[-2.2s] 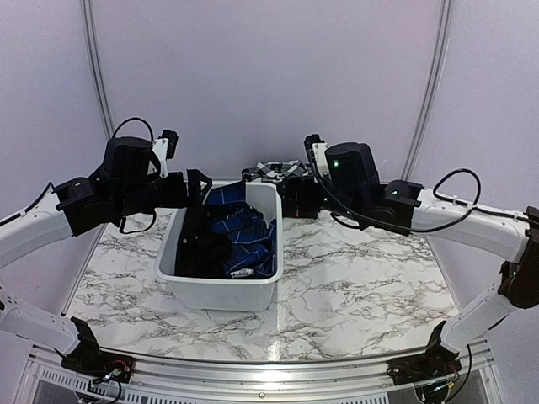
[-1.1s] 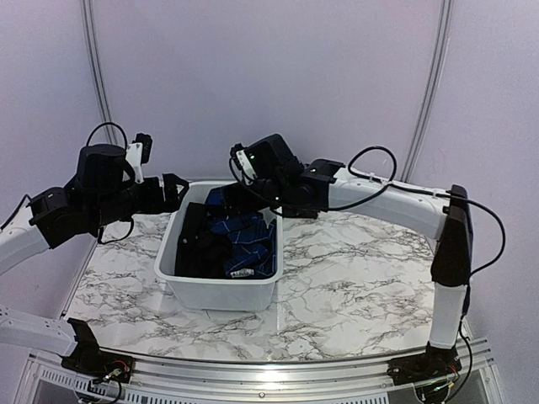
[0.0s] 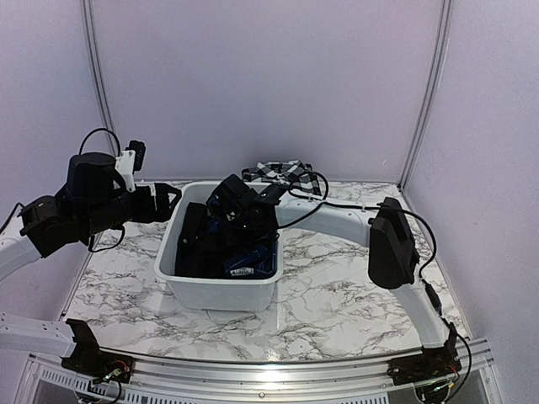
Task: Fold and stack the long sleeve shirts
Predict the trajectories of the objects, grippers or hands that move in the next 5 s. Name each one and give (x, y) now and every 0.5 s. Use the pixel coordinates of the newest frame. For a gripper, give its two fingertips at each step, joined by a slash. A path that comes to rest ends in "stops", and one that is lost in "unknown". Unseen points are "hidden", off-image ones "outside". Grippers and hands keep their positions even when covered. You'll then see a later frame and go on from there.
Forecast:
blue plaid shirt: (243, 233) (242, 230) (241, 228) (239, 225) (237, 222) (235, 217) (233, 213) (260, 199) (312, 178) (366, 170) (385, 205)
black shirt: (207, 247) (208, 245) (209, 244) (211, 246) (213, 247) (214, 247) (215, 248) (217, 248) (220, 248) stops
robot's left gripper: (147, 193)/(180, 193) (149, 194)/(182, 195) (154, 196)/(187, 197) (157, 195)/(190, 194) (164, 200)/(197, 202) (163, 199)/(196, 202) (163, 199)/(195, 201) (166, 201)/(198, 203) (182, 210)/(212, 213) (194, 216)/(222, 219) (202, 219)/(230, 221)
robot's right gripper: (226, 238)/(241, 233) (232, 221)/(232, 221) (228, 198)/(228, 198) (223, 172)/(223, 172) (210, 172)/(232, 165) (208, 214)/(233, 203) (220, 202)/(220, 202) (246, 106)/(246, 106) (347, 56)/(347, 56) (437, 39)/(437, 39) (354, 91)/(354, 91)

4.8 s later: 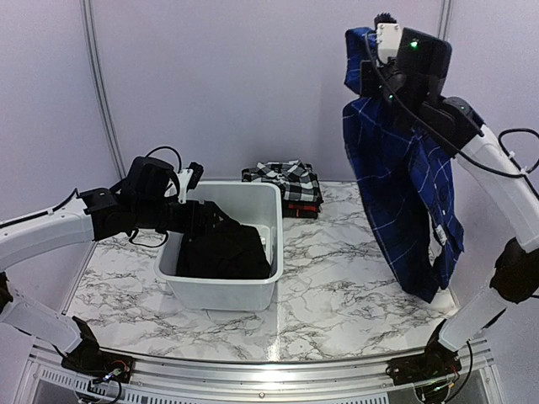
blue plaid shirt: (401, 177) (360, 250) (365, 274) stops
white plastic bin: (221, 247) (221, 247) (221, 247) (203, 244) (185, 241) (136, 240) (108, 238) (104, 237) stops
black shirt: (221, 247) (221, 247) (221, 247) (204, 246) (187, 245) (137, 240) (106, 235) (99, 232) (99, 232) hidden (99, 232)
robot's left gripper: (199, 217)/(228, 219) (214, 218)/(241, 221) (276, 217)/(308, 224) (308, 231)/(344, 238) (264, 235)/(298, 239) (196, 229)/(230, 228) (162, 226)/(193, 221) (180, 215)/(211, 211) (252, 244)/(282, 247) (284, 241)/(308, 254) (304, 250)/(305, 250)
robot's right gripper: (376, 65)/(376, 65) (365, 180)/(365, 180) (337, 250)/(369, 251) (355, 212)/(389, 218) (347, 214)/(380, 219) (335, 220)/(367, 223) (326, 228)/(359, 228) (328, 256)/(361, 250) (338, 289)/(373, 282) (346, 306)/(376, 301) (362, 283)/(362, 283)

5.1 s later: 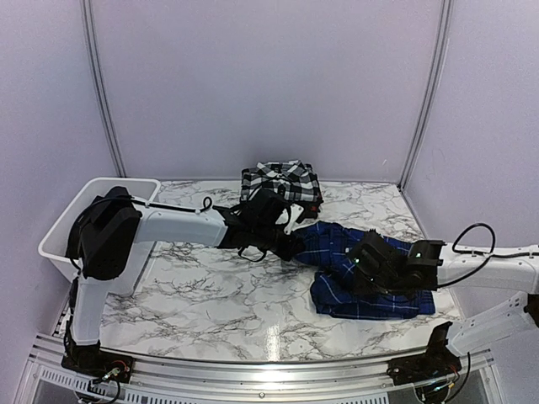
blue plaid shirt: (365, 274) (360, 221) (368, 169) (355, 175) (296, 266) (277, 290) (272, 290) (272, 290) (273, 290) (284, 292) (294, 294)
robot's left gripper: (303, 249)/(303, 249) (282, 179)/(282, 179) (307, 129)/(307, 129) (335, 104)/(335, 104) (213, 226)/(213, 226) (179, 253)/(205, 252) (211, 222)/(239, 224) (210, 239)/(237, 241) (203, 250)/(219, 251) (221, 254)/(221, 254) (226, 238)/(226, 238)
robot's right gripper: (364, 276)/(364, 276) (399, 173)/(399, 173) (419, 96)/(419, 96) (425, 39)/(425, 39) (237, 220)/(237, 220) (242, 217)/(265, 205) (334, 237)/(358, 234) (348, 232)/(371, 232) (360, 245)/(361, 245) (404, 249)/(405, 250) (398, 245)/(415, 253)

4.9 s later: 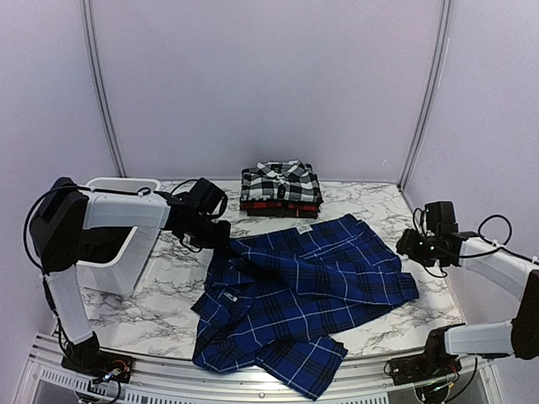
blue plaid shirt: (295, 295) (289, 289) (288, 289) (288, 289) (287, 288) (285, 289) (285, 289) (285, 289) (281, 279) (278, 274) (284, 276)
robot's left gripper: (225, 243)/(225, 243) (223, 231)/(223, 231) (225, 229)/(226, 229) (224, 229)/(232, 228) (225, 201)/(246, 201) (274, 218)/(296, 224) (277, 229)/(299, 232) (283, 227)/(283, 227) (227, 162)/(228, 162) (192, 115)/(193, 115) (191, 128)/(191, 128)
robot's right gripper: (398, 244)/(414, 252) (394, 267)/(410, 276) (392, 275)/(401, 281) (399, 273)/(399, 273) (384, 240)/(384, 240) (320, 217)/(320, 217) (285, 209)/(285, 209) (279, 202)/(282, 205) (313, 205)/(325, 211) (325, 245)/(338, 248) (330, 257)/(344, 260)

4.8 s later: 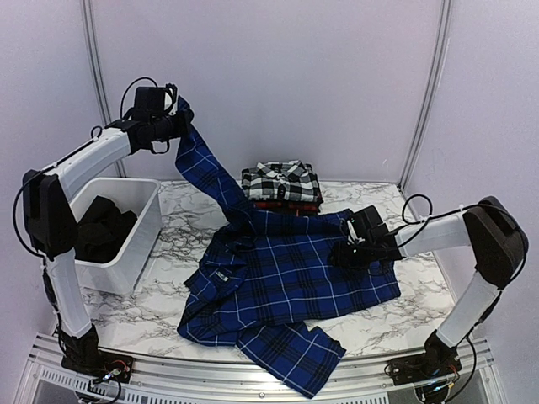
blue plaid shirt: (279, 275) (294, 278) (300, 281) (303, 284) (303, 284) (303, 284) (303, 284) (292, 290) (281, 301) stops
robot's left gripper: (187, 123)/(188, 123) (201, 149)/(201, 148) (199, 161)/(221, 155) (219, 214)/(243, 217) (246, 276)/(268, 291) (244, 287)/(253, 294) (228, 275)/(228, 275) (182, 274)/(182, 274) (160, 293)/(162, 293) (172, 257)/(192, 256) (222, 249)/(243, 250)
robot's right gripper: (329, 259)/(343, 262) (353, 268)/(367, 273) (352, 259)/(367, 263) (307, 263)/(322, 261) (304, 265)/(319, 262) (303, 268)/(317, 266) (289, 280)/(304, 275) (267, 306)/(280, 297) (254, 334)/(266, 324) (284, 275)/(299, 270) (304, 265)/(320, 261)

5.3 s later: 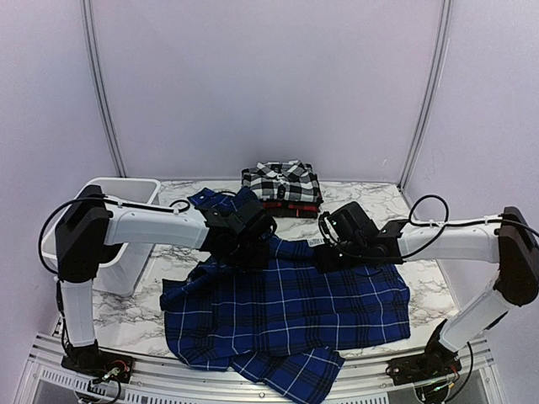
blue plaid shirt: (280, 301) (281, 301) (282, 298) (282, 298) (282, 297) (280, 290) (278, 283) stops
robot's left gripper: (245, 259)/(266, 260) (255, 251)/(259, 251) (236, 225)/(236, 225) (232, 223)/(232, 223) (226, 219)/(226, 219) (209, 208)/(209, 208) (192, 201)/(192, 201) (184, 206)/(184, 206) (174, 204)/(192, 202) (201, 227)/(214, 226) (191, 250)/(201, 248)
robot's right gripper: (313, 261)/(329, 258) (326, 257)/(343, 255) (359, 255)/(375, 258) (376, 256)/(387, 262) (375, 255)/(382, 260) (375, 224)/(375, 224) (365, 208)/(365, 208) (370, 215)/(370, 215) (372, 204)/(388, 212) (337, 214)/(352, 217) (325, 256)/(341, 256)

